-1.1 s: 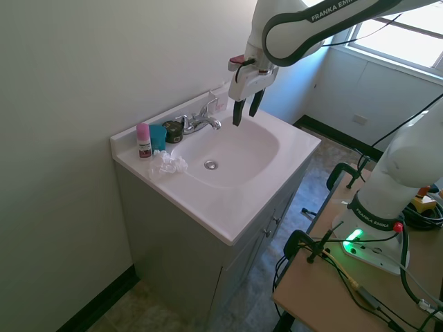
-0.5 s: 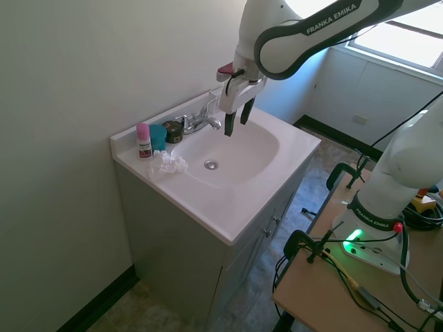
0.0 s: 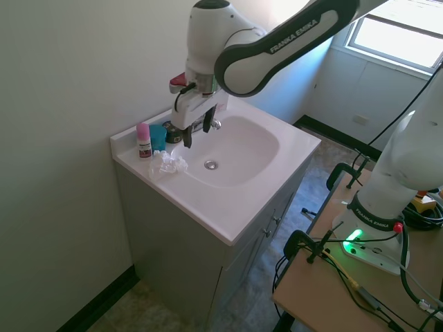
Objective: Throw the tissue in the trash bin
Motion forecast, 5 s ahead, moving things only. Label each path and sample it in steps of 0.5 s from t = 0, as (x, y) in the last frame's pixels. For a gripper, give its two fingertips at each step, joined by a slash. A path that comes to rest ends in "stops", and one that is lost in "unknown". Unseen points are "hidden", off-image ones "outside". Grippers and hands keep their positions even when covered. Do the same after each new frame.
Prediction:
crumpled white tissue: (167, 164) (167, 164) (168, 164) (170, 165) (172, 163) (181, 141) (198, 96) (270, 37) (286, 53) (284, 79) (280, 99)
robot gripper with black fingers: (188, 147)/(206, 132) (165, 163)/(183, 148) (165, 170)/(182, 155) (168, 170)/(181, 158) (173, 165)/(179, 158) (183, 141)/(187, 137) (199, 98)/(204, 94) (273, 39)/(276, 38) (289, 54)/(291, 54) (285, 74)/(289, 74) (280, 84)/(286, 85)

